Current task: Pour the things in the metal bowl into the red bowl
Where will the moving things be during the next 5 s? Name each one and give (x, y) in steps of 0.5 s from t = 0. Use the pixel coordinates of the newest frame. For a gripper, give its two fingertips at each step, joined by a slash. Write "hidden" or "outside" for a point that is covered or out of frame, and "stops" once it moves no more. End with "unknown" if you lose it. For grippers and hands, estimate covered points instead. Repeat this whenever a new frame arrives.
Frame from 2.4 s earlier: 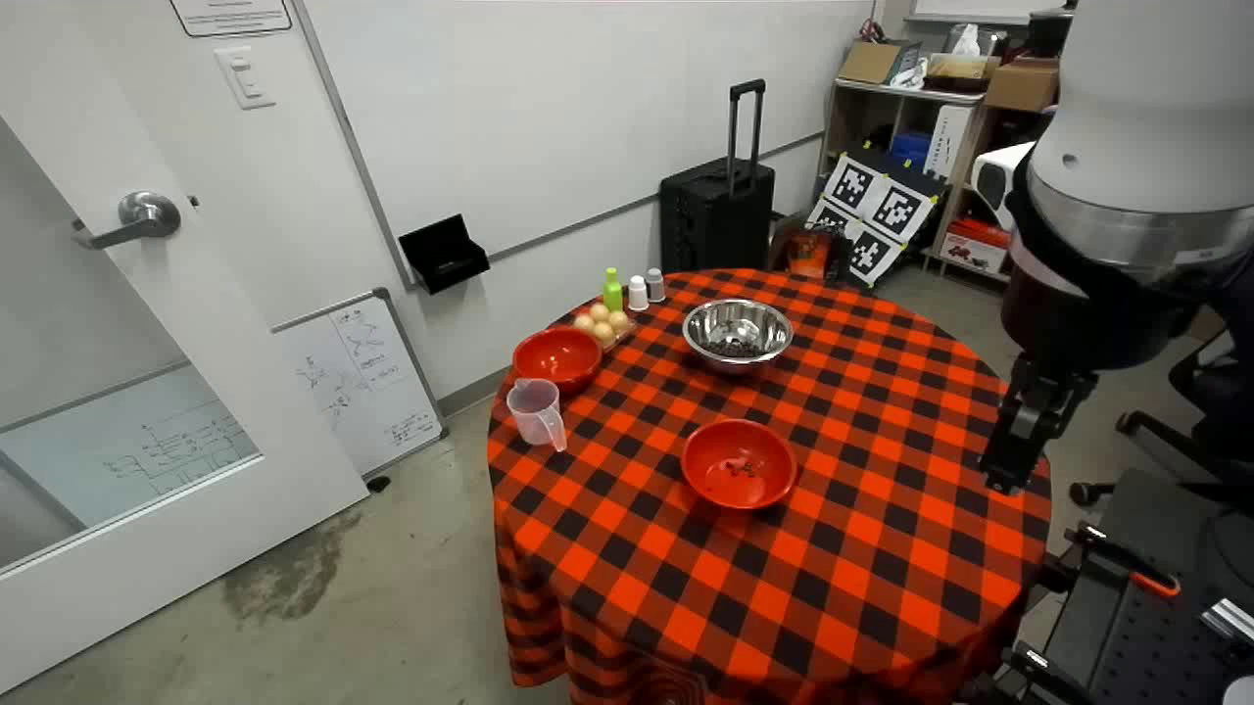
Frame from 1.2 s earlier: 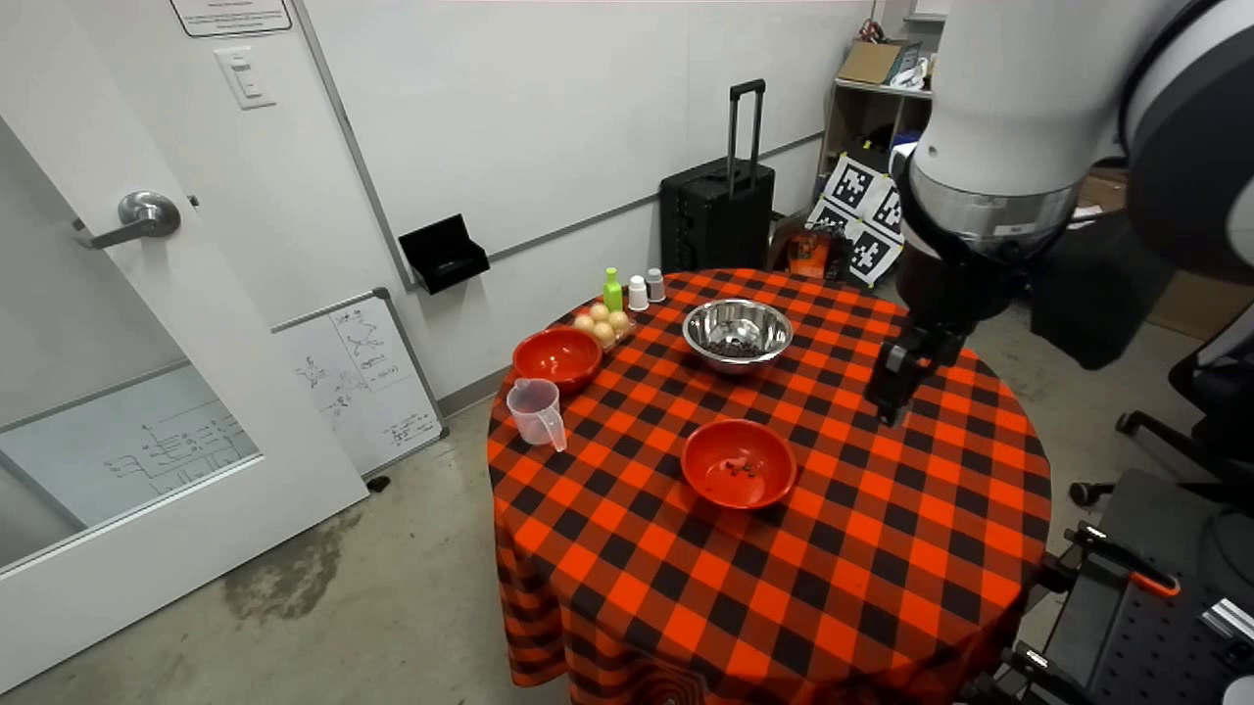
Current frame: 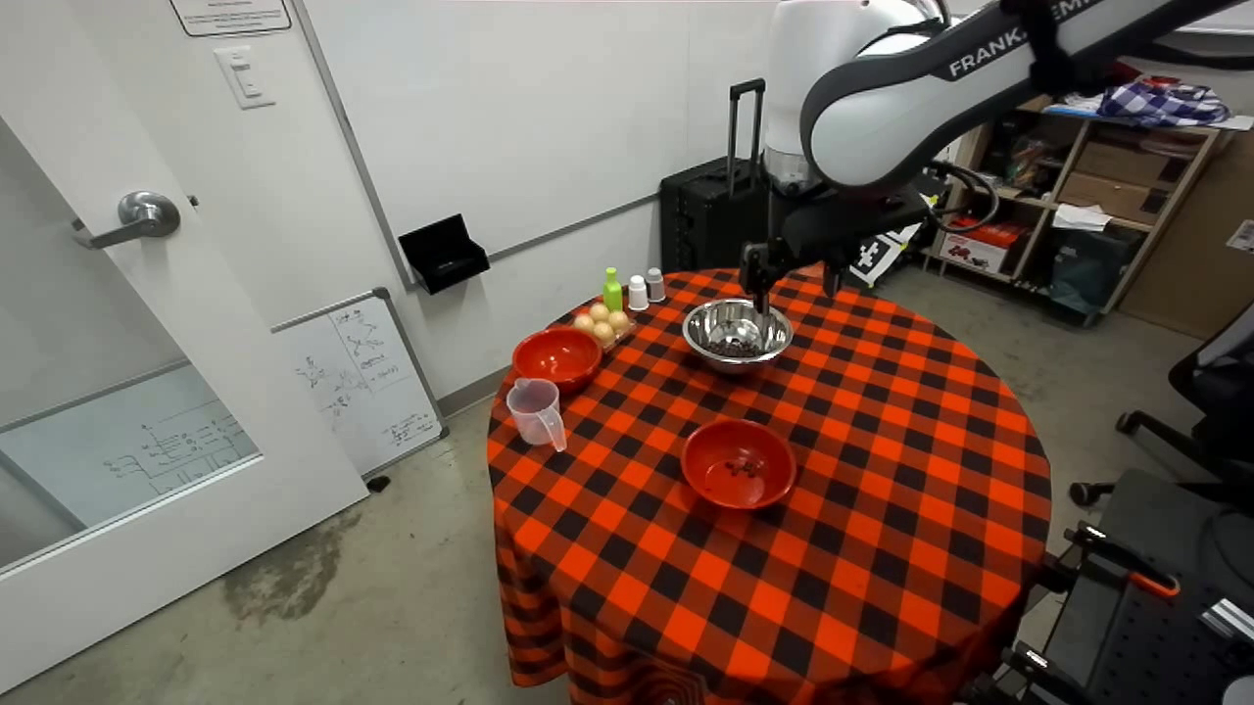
metal bowl: (737, 335) (737, 335) (737, 335) (737, 335) (737, 335) (736, 335) (734, 336) (725, 336) (712, 335) (705, 335) (699, 330)
dark beans: (735, 352) (735, 352) (735, 352) (735, 352) (735, 352) (735, 353) (733, 354) (726, 354) (714, 352) (707, 351) (701, 347)
gripper: (826, 293)/(766, 312) (845, 300)/(782, 303) (840, 319)/(783, 309) (817, 344)/(764, 331) (803, 349)/(756, 333) (794, 365)/(750, 348) (781, 374)/(760, 364) (764, 360)/(760, 358) (753, 353)/(750, 352) (749, 354)/(746, 354) (749, 337)/(746, 337)

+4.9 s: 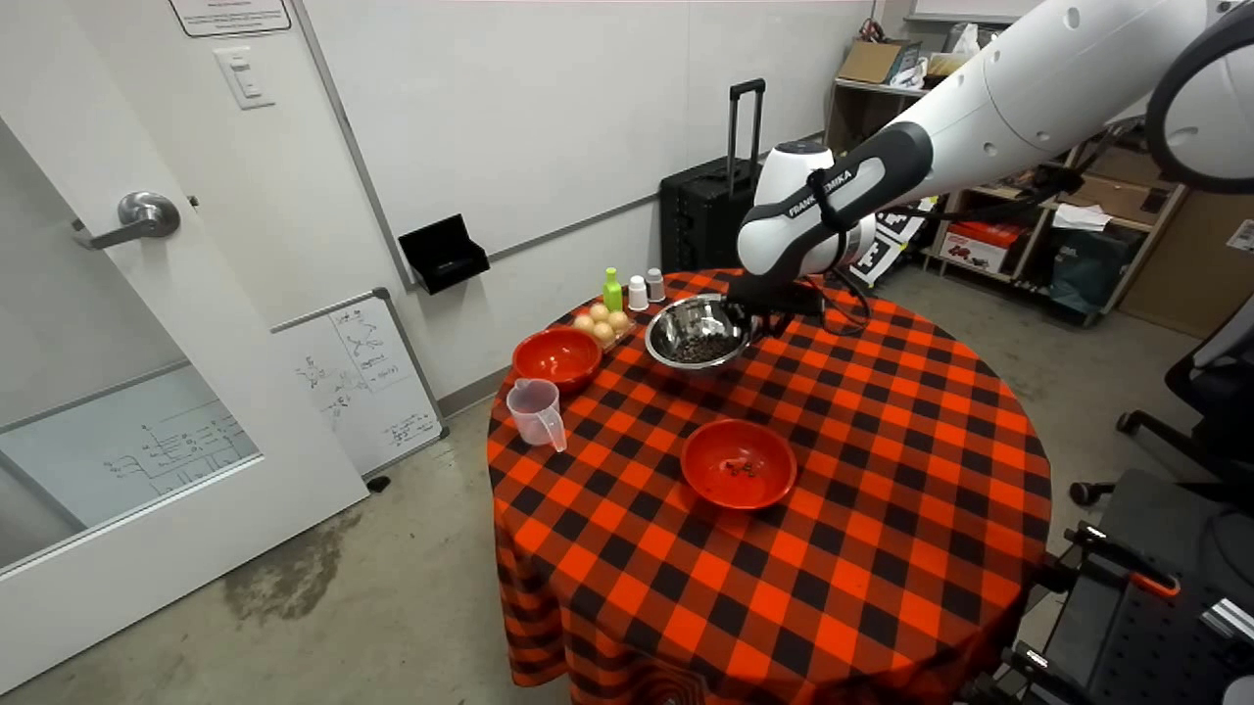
metal bowl: (699, 335) (701, 325) (717, 340) (732, 349) (747, 358) (762, 367) (776, 371) (776, 372) (774, 379) (769, 385) (763, 391)
dark beans: (701, 351) (704, 342) (723, 356) (737, 365) (751, 374) (765, 383) (774, 388) (774, 391) (772, 401) (765, 407) (758, 415)
gripper: (749, 345)/(746, 344) (748, 327)/(745, 327) (764, 333)/(761, 334) (776, 327)/(773, 329) (780, 327)/(777, 329) (794, 324)/(792, 327) (809, 326)/(807, 330) (811, 318)/(809, 321) (808, 329)/(805, 333) (801, 329)/(798, 333) (797, 331)/(795, 335)

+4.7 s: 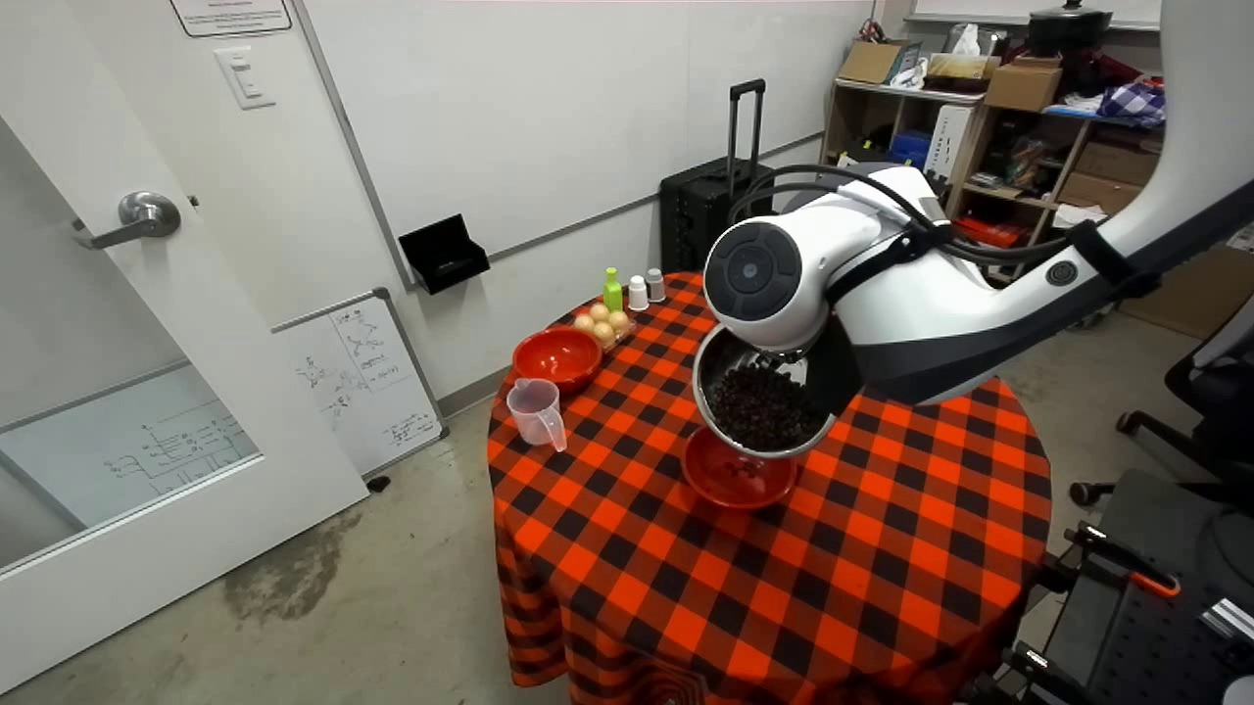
metal bowl: (766, 388) (760, 394) (754, 400) (754, 394) (753, 385) (751, 381) (750, 379) (748, 375) (742, 368) (737, 360) (740, 353)
dark beans: (762, 409) (754, 420) (749, 433) (745, 438) (739, 452) (737, 460) (736, 466) stops
gripper: (800, 329)/(797, 333) (796, 334)/(793, 338) (792, 342)/(789, 346) (791, 339)/(788, 343) (789, 330)/(787, 334) (786, 326)/(784, 330) (788, 321)/(785, 324) (786, 329)/(784, 333) (778, 318)/(776, 322) (773, 305)/(771, 309) (781, 295)/(778, 299)

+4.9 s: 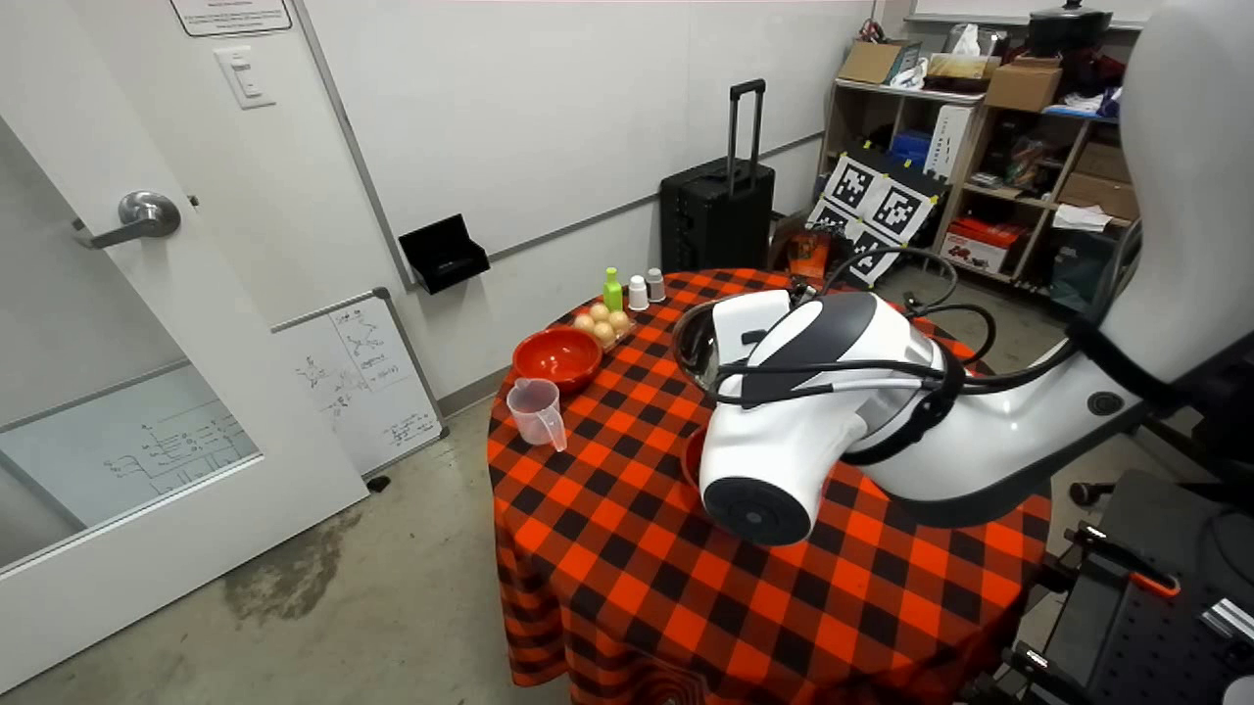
metal bowl: (739, 354) (749, 348) (760, 368) (774, 366) (765, 349) (747, 336) (756, 324) (794, 358) (809, 379) (823, 400) (830, 408)
gripper: (779, 298)/(776, 302) (786, 296)/(783, 300) (803, 330)/(800, 333) (820, 314)/(817, 317) (818, 325)/(814, 327) (807, 335)/(803, 336) (810, 340)/(806, 338) (846, 386)/(842, 384) (869, 423)/(866, 420) (877, 434)/(856, 420) (914, 478)/(860, 444)

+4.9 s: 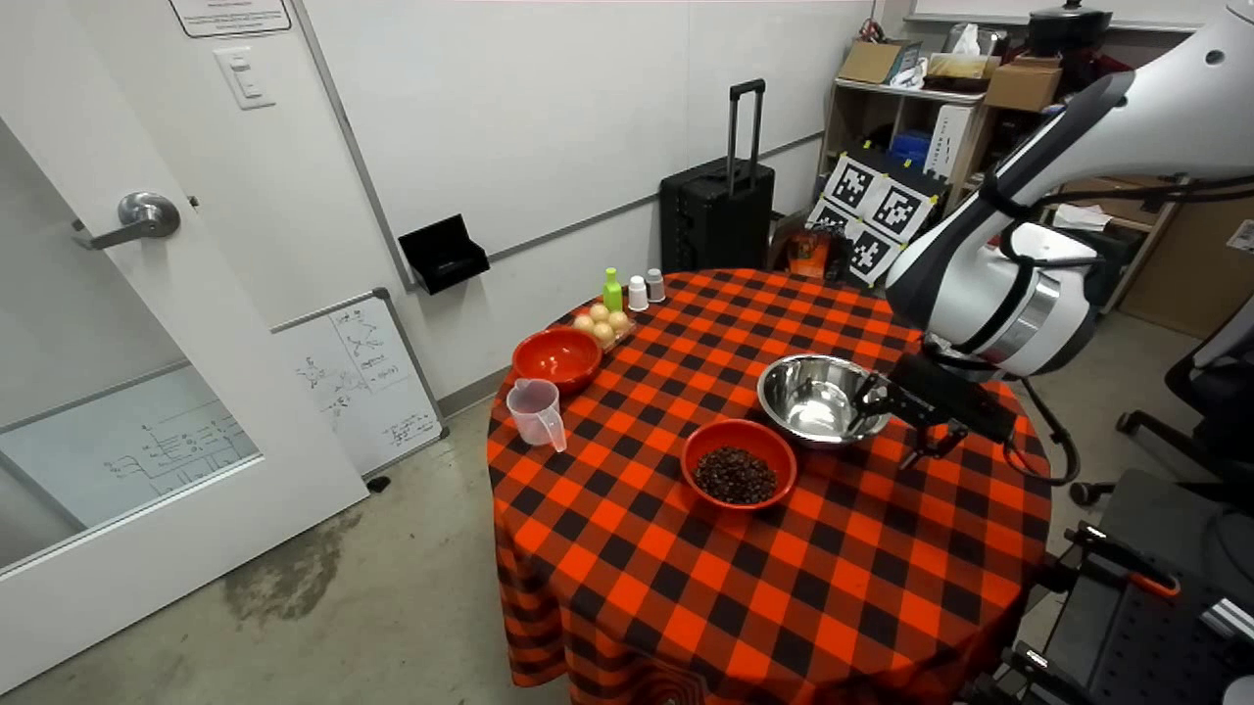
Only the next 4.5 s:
metal bowl: (825, 401) (843, 423) stops
gripper: (899, 464)/(854, 435) (960, 506)/(896, 473) (959, 529)/(887, 513) (920, 470)/(867, 481) (949, 463)/(911, 495) (963, 449)/(939, 492) (943, 395)/(915, 428) (900, 296)/(863, 315) (883, 188)/(840, 199) (888, 202)/(845, 214)

